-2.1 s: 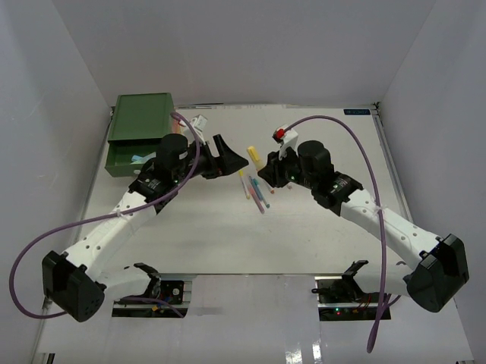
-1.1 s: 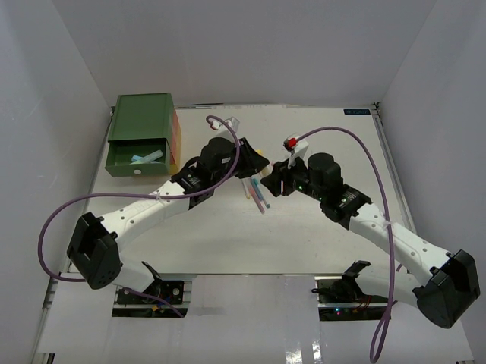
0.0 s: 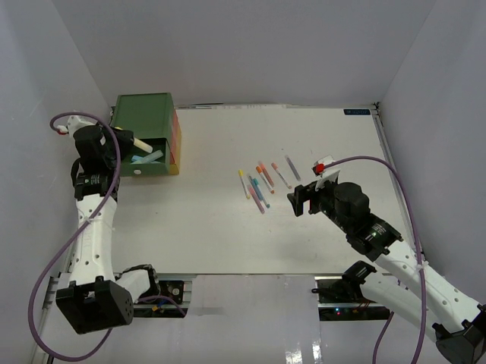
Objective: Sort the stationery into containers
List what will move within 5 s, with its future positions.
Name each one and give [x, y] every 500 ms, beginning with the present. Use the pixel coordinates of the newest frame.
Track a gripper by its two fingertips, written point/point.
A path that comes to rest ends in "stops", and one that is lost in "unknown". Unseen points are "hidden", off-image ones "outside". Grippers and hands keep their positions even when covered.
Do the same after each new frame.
yellow highlighter: [134, 140] [147, 147] [150, 157] [150, 158] [150, 158] [150, 156] [150, 152] [151, 147] [150, 143] hidden hidden
green drawer: [137, 158] [137, 158] [137, 158] [137, 158] [137, 158] [138, 155] [138, 153] [139, 150] [139, 147] stops
light blue highlighter: [147, 158] [147, 158] [145, 156] [145, 155] [145, 155] [146, 153] [146, 150] [144, 146] hidden hidden hidden
robot's left gripper: [128, 136]/[131, 132] [133, 145]/[140, 134] [121, 154]/[136, 139] [124, 176]/[141, 167] [128, 175]/[143, 169] [132, 173]/[144, 167] [135, 168]/[146, 164] [135, 160]/[146, 156] [136, 154]/[147, 149] [136, 151]/[147, 146] [137, 149]/[147, 144]

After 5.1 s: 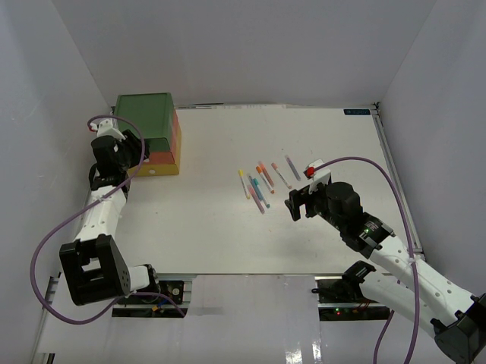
robot's left gripper: [137, 149]/[147, 144] [135, 148]/[148, 142] [138, 167]/[151, 161] [136, 167]/[149, 162] [139, 164]/[151, 160] [141, 165]/[152, 162] [141, 164]/[152, 161] [141, 161]/[151, 158] [142, 160]/[150, 158] [144, 160]/[149, 158] [143, 167]/[147, 166]

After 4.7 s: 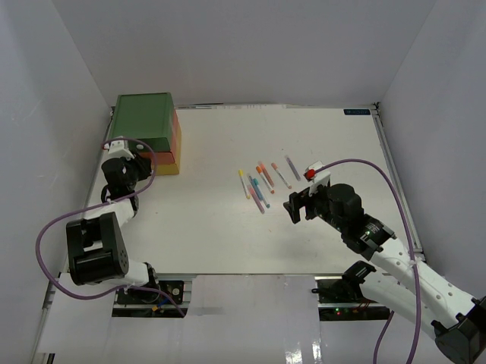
orange drawer: [147, 157] [146, 164] [145, 167] [145, 169] stops
purple pen: [292, 168] [292, 168] [292, 168] [292, 168] [292, 168] [292, 168] [292, 168] [292, 168] [293, 168] [275, 169] [261, 174]
robot's left gripper: [144, 161]/[149, 159] [142, 171]/[147, 170] [141, 179]/[146, 178] [141, 185]/[147, 183] [132, 192]/[148, 184] [129, 174]/[153, 166] [152, 181]/[175, 178] [159, 187]/[182, 184] [168, 190]/[188, 186] [192, 180]/[206, 172] [245, 170]/[263, 166]
robot's right gripper: [284, 203]/[305, 190] [285, 203]/[306, 189] [284, 204]/[305, 190] [284, 204]/[304, 190] [284, 204]/[304, 190] [290, 188]/[314, 182] [289, 172]/[306, 169] [292, 174]/[303, 172] [301, 178]/[302, 178] [275, 180]/[277, 179] [263, 184]/[265, 182]

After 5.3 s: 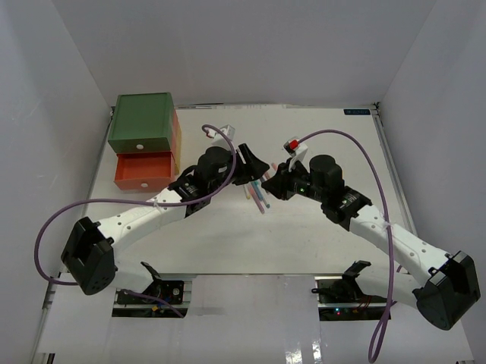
purple pen: [262, 177] [221, 172] [180, 167] [154, 164] hidden [158, 163] hidden hidden hidden hidden hidden
pink pen: [256, 199] [256, 199] [256, 199] [256, 199] [256, 199] [256, 199] [256, 199] [256, 199] hidden hidden [252, 189]
white marker with yellow cap: [244, 184] [244, 184] [244, 184] [244, 184] [244, 184] [244, 184] [244, 184] [244, 184] [240, 186] [225, 190] [213, 191]
robot's left gripper: [255, 169]/[268, 166] [257, 166]/[260, 165] [175, 151]/[177, 149] [137, 157]/[138, 155] [133, 161]/[139, 150] [128, 168]/[140, 151] [132, 168]/[153, 156] [156, 190]/[176, 184] [159, 191]/[180, 185] [162, 191]/[182, 186] [194, 191]/[210, 186]
robot's right gripper: [262, 184]/[264, 182] [257, 189]/[270, 180] [264, 190]/[283, 180] [267, 194]/[286, 183] [269, 199]/[288, 186] [270, 208]/[289, 196] [264, 219]/[282, 207] [254, 212]/[267, 204] [254, 208]/[262, 203] [260, 207]/[262, 206] [254, 198]/[256, 197]

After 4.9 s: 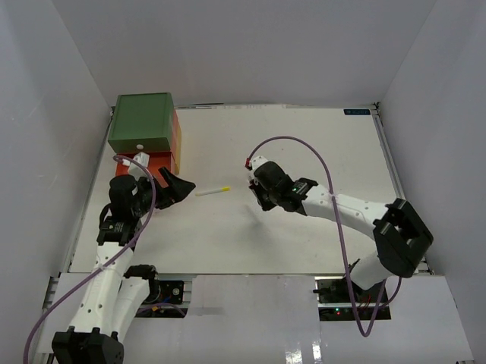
pink pen: [254, 190] [247, 187] [248, 192] [233, 183] [177, 166] [152, 167] [139, 170] hidden hidden hidden hidden
robot's left gripper: [178, 191]/[194, 185] [230, 186]/[247, 182] [248, 177]/[252, 176] [238, 170]/[241, 169] [156, 150]/[159, 148] [130, 160]/[132, 157] [125, 164]/[137, 148] [134, 172]/[154, 161] [150, 184]/[171, 178] stops
robot's right gripper: [259, 201]/[261, 200] [249, 196]/[251, 194] [246, 196]/[251, 193] [244, 198]/[257, 190] [252, 201]/[272, 188] [255, 206]/[275, 193] [254, 211]/[274, 198] [250, 197]/[264, 189] [248, 193]/[258, 187] [249, 190]/[257, 185] [251, 188]/[253, 187]

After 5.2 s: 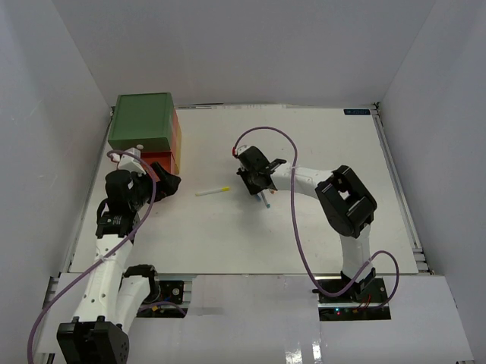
blue pen: [253, 188] [252, 194] [250, 195] [247, 196] [247, 196] [226, 185] [184, 165] [147, 165] [147, 173] hidden hidden
robot's left gripper: [159, 184]/[179, 178] [206, 192]/[221, 185] [235, 184]/[247, 178] [235, 184]/[245, 179] [240, 185]/[244, 182] [238, 181]/[241, 180] [173, 154]/[175, 152] [132, 153]/[134, 150] [129, 169]/[138, 151] [144, 174]/[162, 164] [159, 188]/[179, 182]
robot's right gripper: [251, 189]/[253, 188] [244, 193]/[246, 192] [243, 195]/[245, 194] [244, 194]/[246, 193] [244, 195]/[246, 194] [242, 194]/[254, 187] [257, 197]/[277, 187] [261, 200]/[281, 189] [262, 201]/[283, 190] [266, 186]/[280, 179] [266, 177]/[274, 173]

